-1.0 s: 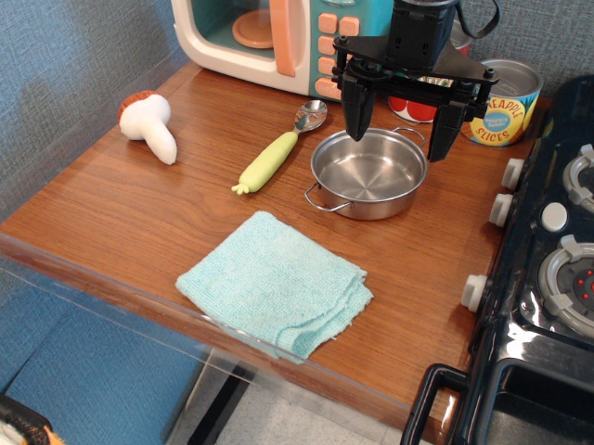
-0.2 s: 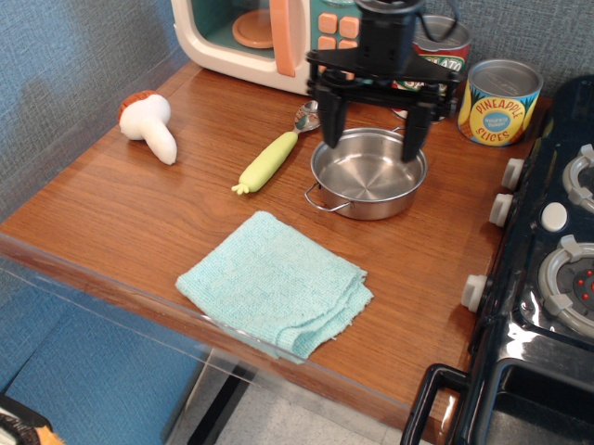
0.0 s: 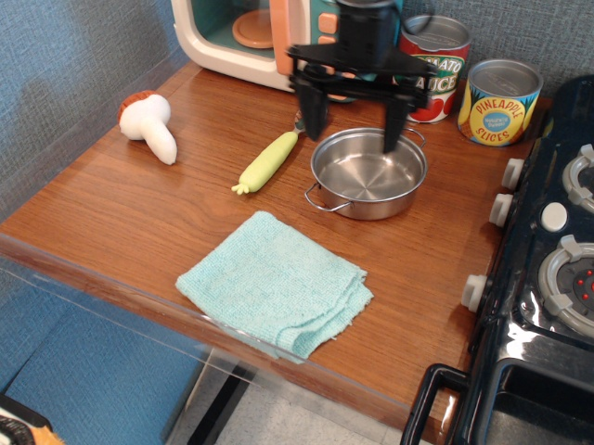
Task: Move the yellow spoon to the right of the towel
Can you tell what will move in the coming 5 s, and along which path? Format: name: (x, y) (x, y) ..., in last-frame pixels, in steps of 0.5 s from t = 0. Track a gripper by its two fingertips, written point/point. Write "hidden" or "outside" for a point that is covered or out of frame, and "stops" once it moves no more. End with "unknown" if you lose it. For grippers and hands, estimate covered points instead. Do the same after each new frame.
spoon with yellow handle: (279, 150) (279, 150) (279, 150) (279, 150) (279, 150) (273, 142) (258, 99) (346, 154) (419, 252) (409, 281) (398, 296)
black robot gripper: (315, 139)/(388, 152) (265, 129)/(332, 144) (244, 148)/(305, 163) (241, 158)/(296, 171) (237, 168)/(287, 179) (242, 166)/(278, 174) (233, 132)/(269, 138) (312, 179)/(354, 188) (380, 283)/(423, 298) (372, 307)/(415, 321) (360, 298)/(417, 315)

